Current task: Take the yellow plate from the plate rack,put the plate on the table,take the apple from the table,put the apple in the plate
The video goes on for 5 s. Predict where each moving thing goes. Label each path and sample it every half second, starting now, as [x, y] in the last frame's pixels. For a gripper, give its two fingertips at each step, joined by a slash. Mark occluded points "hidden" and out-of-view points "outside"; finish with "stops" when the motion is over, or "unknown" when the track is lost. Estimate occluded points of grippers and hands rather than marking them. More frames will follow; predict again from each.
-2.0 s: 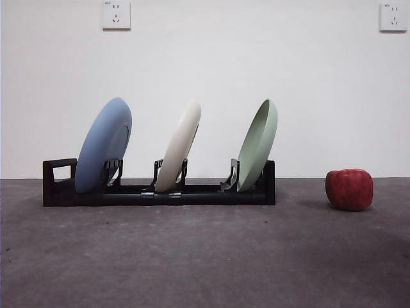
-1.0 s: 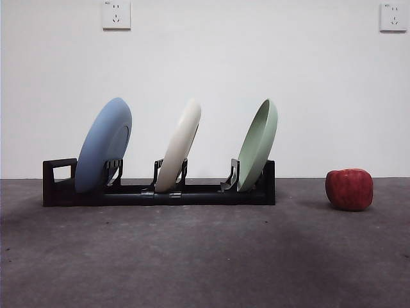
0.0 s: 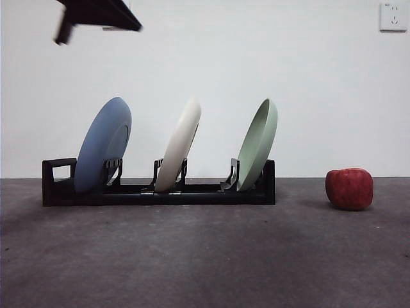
pale yellow plate: [178, 146] [178, 146] [178, 146] [179, 146] [179, 145] [186, 77] [178, 8] [154, 68] [172, 190] [174, 244] [173, 252]
left gripper: [142, 29]/[168, 0] [171, 90]/[205, 60] [178, 124]/[215, 105] [193, 117]/[200, 118] [192, 118]/[199, 119] [192, 38]/[198, 39] outside [160, 5]/[165, 11] [185, 185]/[186, 193] [173, 254]/[173, 262] [141, 56]/[168, 55]

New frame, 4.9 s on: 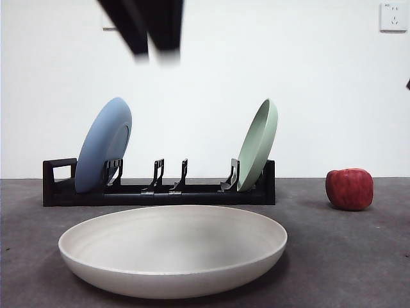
red apple: [349, 189] [349, 189] [349, 189] [349, 189] [369, 124] [255, 51] [166, 152] [177, 208] [177, 219] stops
right gripper: [407, 87]/[409, 103] [357, 96]/[409, 110] [323, 162]/[379, 173] [324, 198]/[379, 207] [338, 138]/[392, 138] [217, 65]/[274, 82] [117, 173]/[198, 174] [137, 234]/[210, 220] [129, 250]/[216, 242] [161, 89]/[250, 118] outside

